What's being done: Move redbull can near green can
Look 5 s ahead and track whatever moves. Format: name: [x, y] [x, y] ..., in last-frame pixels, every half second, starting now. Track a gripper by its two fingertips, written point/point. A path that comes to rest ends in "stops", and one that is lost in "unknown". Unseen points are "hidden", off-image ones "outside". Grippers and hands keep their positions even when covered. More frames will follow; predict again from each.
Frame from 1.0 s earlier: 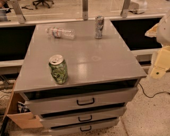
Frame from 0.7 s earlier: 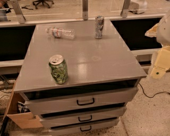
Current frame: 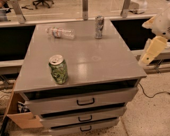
slim silver Red Bull can: [99, 27] [99, 27] [99, 27] [99, 27] [99, 27] [99, 27] [99, 27] [97, 27] [97, 25] [95, 26] [95, 29]
robot gripper with yellow fingers: [141, 65]/[143, 25] [127, 54]/[132, 21] [114, 43]/[122, 16] [107, 38]/[117, 15] [101, 35]/[111, 17] [95, 33]/[104, 18] [92, 28]/[98, 19] [91, 25]/[94, 21] [91, 24]/[93, 20] [90, 25]/[92, 21] [89, 28]/[91, 24]

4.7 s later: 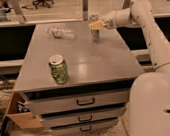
slim silver Red Bull can: [95, 27] [95, 30] [93, 37] [90, 46] [85, 50] [81, 51] [79, 52] [77, 53] [76, 56] [77, 58] [77, 60]
robot gripper with yellow fingers: [89, 26]/[91, 22] [89, 29]/[91, 25] [87, 36]/[89, 32] [84, 45]/[85, 40] [79, 49]/[80, 44] [75, 51]/[76, 45] [74, 51]/[74, 45] [72, 53]/[71, 47] [72, 56]/[69, 50] [73, 59]/[69, 52] [75, 62]/[68, 54]

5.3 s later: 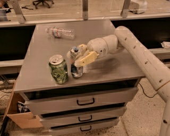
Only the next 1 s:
robot gripper with yellow fingers: [75, 64]/[68, 55] [87, 69]/[67, 49] [92, 68]/[71, 44]

